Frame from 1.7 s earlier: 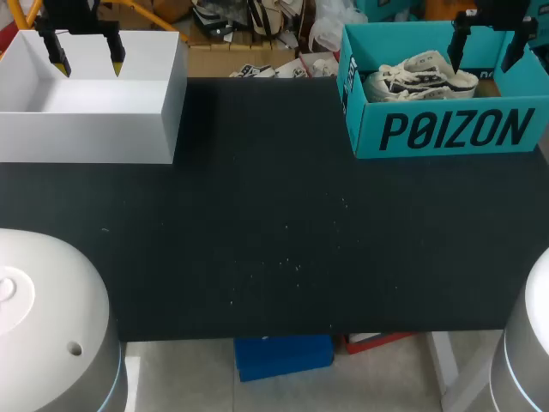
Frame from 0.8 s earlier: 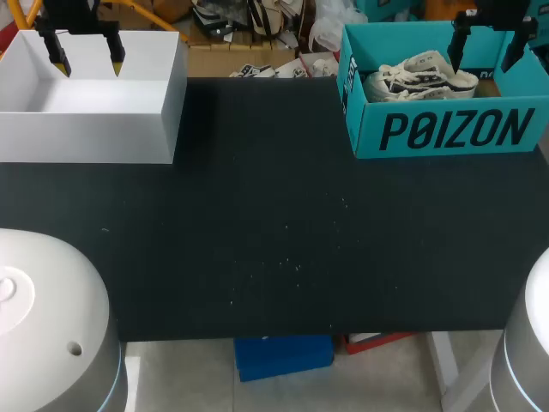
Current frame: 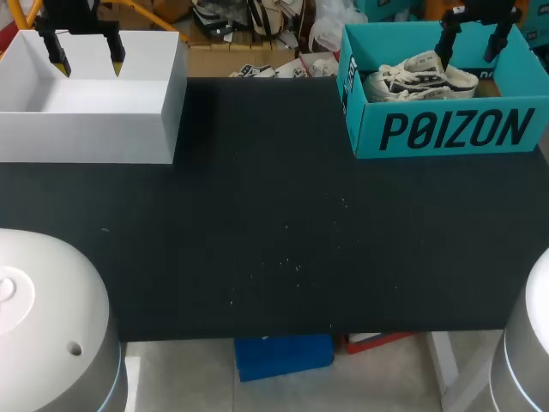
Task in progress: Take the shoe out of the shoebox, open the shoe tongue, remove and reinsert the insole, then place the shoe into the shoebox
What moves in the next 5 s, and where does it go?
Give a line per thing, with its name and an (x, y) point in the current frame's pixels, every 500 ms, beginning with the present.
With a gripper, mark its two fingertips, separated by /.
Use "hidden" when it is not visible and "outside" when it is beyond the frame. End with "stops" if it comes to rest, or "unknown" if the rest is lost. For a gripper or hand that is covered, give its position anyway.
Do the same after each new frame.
black and white canvas sneaker: (426, 106) (426, 106) (426, 106) (426, 106) (426, 106) (426, 106) (426, 106) (430, 100) (439, 88) (448, 75) (409, 86)
robot's right gripper: (444, 69)/(483, 62) (450, 72)/(475, 54) (448, 78)/(453, 54) (438, 75)/(438, 57) (437, 84)/(436, 71) (436, 96)/(435, 86) (431, 106)/(429, 96) (428, 113)/(427, 109) (433, 98)/(433, 98) (452, 67)/(452, 66) (438, 42)/(438, 42)

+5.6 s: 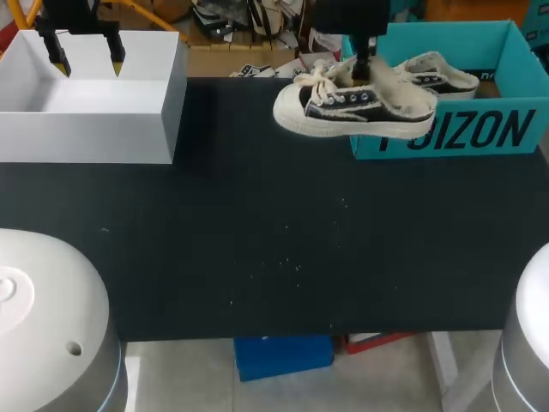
black and white canvas sneaker: (355, 102) (292, 164) (259, 201) (251, 215) stops
robot's right gripper: (356, 92)/(356, 91) (290, 154)/(290, 154) (259, 187)/(259, 187) (253, 205)/(252, 202) (248, 201)/(249, 175) (279, 190)/(276, 158) (297, 186)/(292, 156) (299, 188)/(294, 157) (303, 196)/(298, 162) (306, 214)/(302, 180) (302, 232)/(300, 198)

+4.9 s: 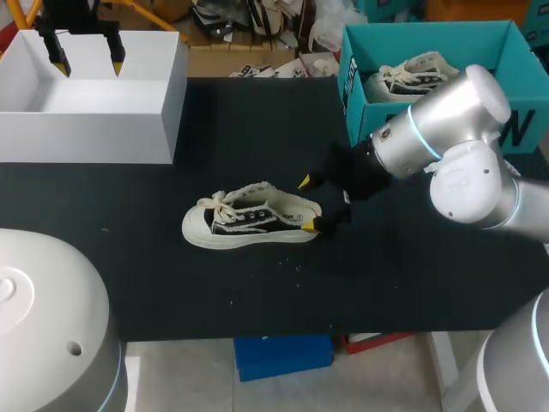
robot's left gripper: (70, 73)/(115, 73) (70, 73)/(115, 73) (70, 73)/(115, 73) (70, 73)/(115, 73) (73, 72)/(118, 72) (110, 95)/(158, 95) (109, 97)/(158, 99) (161, 122)/(210, 133) (197, 157)/(243, 168) (222, 181)/(265, 193) (236, 199)/(276, 212)
robot's right gripper: (302, 229)/(300, 194) (297, 239)/(297, 205) (295, 242)/(295, 209) (290, 242)/(291, 212) stops

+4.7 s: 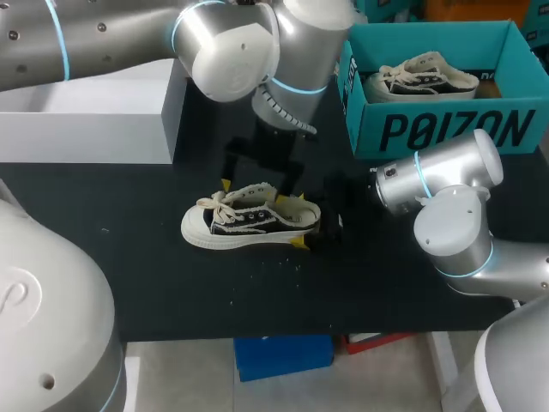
robot's left gripper: (229, 188)/(271, 200) (236, 204)/(276, 218) (243, 212)/(261, 219) (248, 207)/(249, 208) (236, 189)/(237, 189) (224, 187)/(225, 187) (206, 192)/(208, 193) (170, 197)/(204, 203) (145, 204)/(189, 212) (138, 207)/(182, 215) (155, 178)/(188, 187)

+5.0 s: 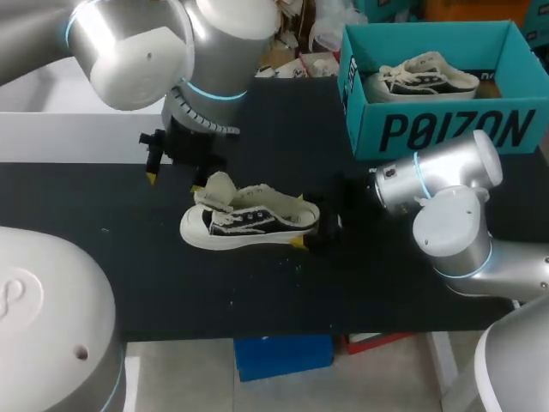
robot's left gripper: (155, 178)/(188, 187) (208, 168)/(208, 168) (217, 167)/(217, 167) (232, 165)/(232, 165) (248, 179)/(248, 179) (252, 194)/(252, 194) (252, 188)/(252, 188) (255, 199)/(255, 199) (265, 219)/(265, 219) (267, 234)/(267, 234) (266, 234)/(266, 238)

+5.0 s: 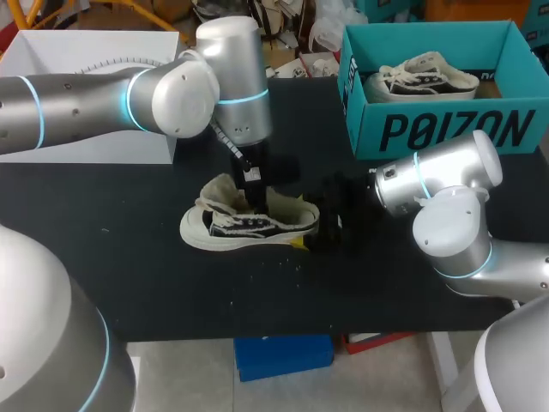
robot's left gripper: (266, 234)/(266, 238) (262, 231)/(264, 240) (253, 227)/(256, 238) (247, 219)/(249, 231) (247, 221)/(248, 231) (252, 232)/(252, 232) (251, 231)/(251, 231) (253, 230)/(253, 230) (251, 225)/(251, 225) (249, 224)/(249, 229) (251, 218)/(251, 238)

